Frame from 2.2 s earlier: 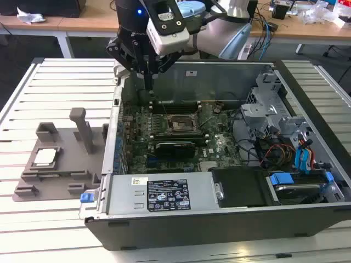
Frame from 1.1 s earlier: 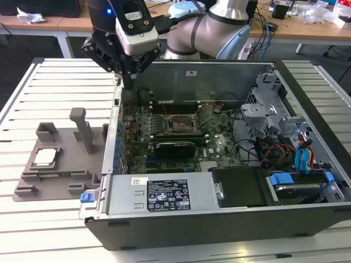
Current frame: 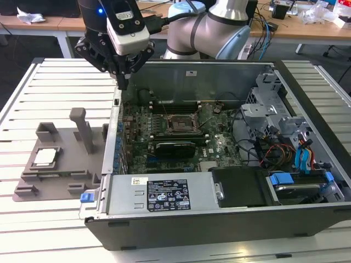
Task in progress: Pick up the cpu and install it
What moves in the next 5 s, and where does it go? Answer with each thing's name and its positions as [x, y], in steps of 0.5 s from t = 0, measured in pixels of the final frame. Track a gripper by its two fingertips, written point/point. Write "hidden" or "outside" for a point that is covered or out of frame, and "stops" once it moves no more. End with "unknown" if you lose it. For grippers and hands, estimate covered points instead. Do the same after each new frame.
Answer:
gripper: [126, 89]/[126, 89] [123, 89]/[122, 89] [120, 89]/[120, 89] [119, 89]/[118, 89] [118, 89]/[118, 89] [117, 89]/[117, 89] [112, 89]/[112, 89] [106, 89]/[106, 89] [97, 89]/[96, 89] [90, 90]/[90, 90] [84, 90]/[84, 90]

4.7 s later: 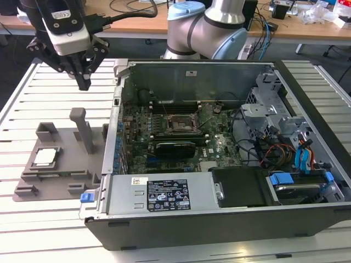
gripper: [88, 90]/[88, 90] [82, 90]/[82, 90] [77, 90]/[77, 90] [72, 90]/[72, 90] [69, 90]/[69, 90] [66, 90]/[66, 90] [63, 90]/[62, 90] [58, 91]/[57, 91] [54, 91]/[54, 91] [49, 91]/[49, 91] [43, 91]/[42, 91]

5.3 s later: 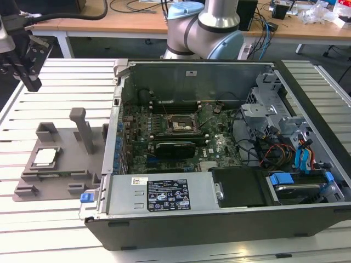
gripper: [40, 91]/[39, 91] [34, 91]/[34, 91] [30, 92]/[30, 92] [26, 92]/[26, 92] [23, 92]/[23, 92] [21, 92]/[21, 92] [17, 92]/[17, 92] [15, 93]/[15, 93] [15, 93]/[15, 93] [15, 93]/[14, 93] [21, 93]/[8, 92]

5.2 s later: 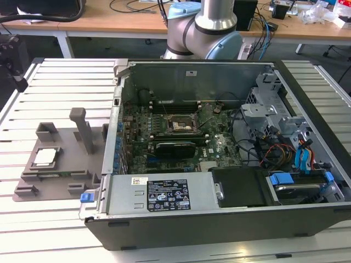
gripper: [25, 92]/[3, 92] [31, 90]/outside [32, 89]/outside [32, 90]/outside [28, 92]/outside [28, 93]/outside [29, 94]/outside [29, 94]/outside [30, 95]/outside stops

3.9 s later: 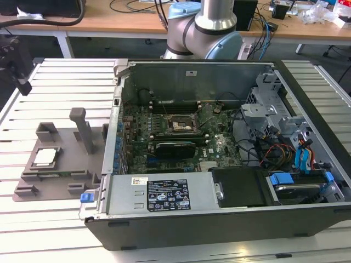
gripper: [30, 95]/outside [30, 96]/outside [31, 97]/outside [31, 98]/[0, 98] [32, 99]/[1, 98] [32, 100]/[1, 99] [33, 101]/[2, 100] [33, 101]/[3, 101] stops

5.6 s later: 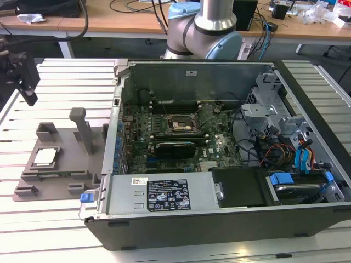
gripper: [35, 105]/[5, 105] [36, 106]/[6, 106] [37, 107]/[7, 107] [37, 108]/[7, 108] [38, 109]/[8, 109] [38, 110]/[9, 109] [39, 111]/[9, 110] [39, 111]/[10, 111] [40, 112]/[10, 112] [40, 113]/[11, 113] [44, 123]/[16, 123]

